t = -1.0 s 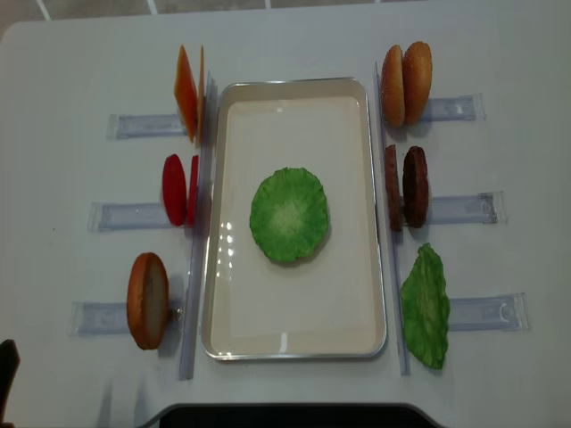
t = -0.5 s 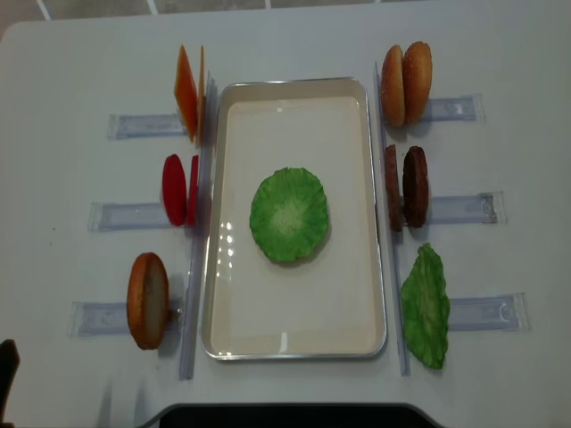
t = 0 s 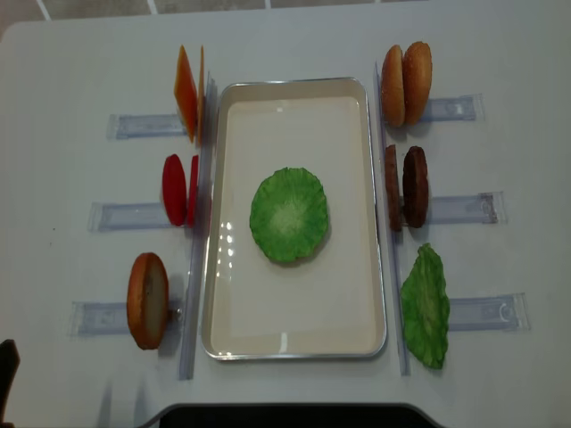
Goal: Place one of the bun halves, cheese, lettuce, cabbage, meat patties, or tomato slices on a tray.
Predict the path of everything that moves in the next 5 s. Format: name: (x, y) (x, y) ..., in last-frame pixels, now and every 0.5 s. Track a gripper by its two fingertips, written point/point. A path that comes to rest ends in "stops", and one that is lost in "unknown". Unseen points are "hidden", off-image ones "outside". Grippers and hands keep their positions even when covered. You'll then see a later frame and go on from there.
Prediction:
red tomato slice: (194, 191) (194, 191) (194, 191) (194, 191) (194, 191) (194, 191) (194, 191) (193, 183) (213, 131) (298, 172) (309, 192)
black robot gripper: outside outside outside (84, 140)/(47, 148) (153, 152)/(116, 160) (199, 164)/(164, 172) (210, 175)/(179, 181) (198, 180)/(189, 182) (217, 127)/(208, 130) (304, 170)/(295, 175) (314, 190)/(304, 195)

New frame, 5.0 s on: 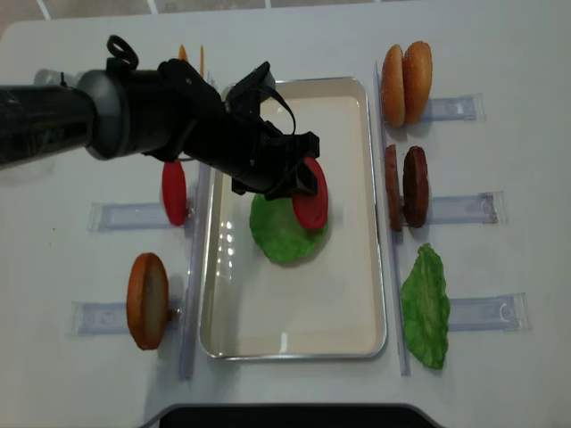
red tomato slice: (310, 193) (309, 202) (305, 207) (301, 210) (296, 213) stops
black robot gripper: (315, 192)/(305, 196) (314, 200)/(304, 204) (310, 205)/(300, 209) (301, 208)/(292, 213) (293, 211)/(283, 217) (251, 166)/(217, 167) (151, 109)/(108, 112) (71, 181)/(42, 192) (39, 300)/(32, 328) (27, 343)/(26, 387) outside

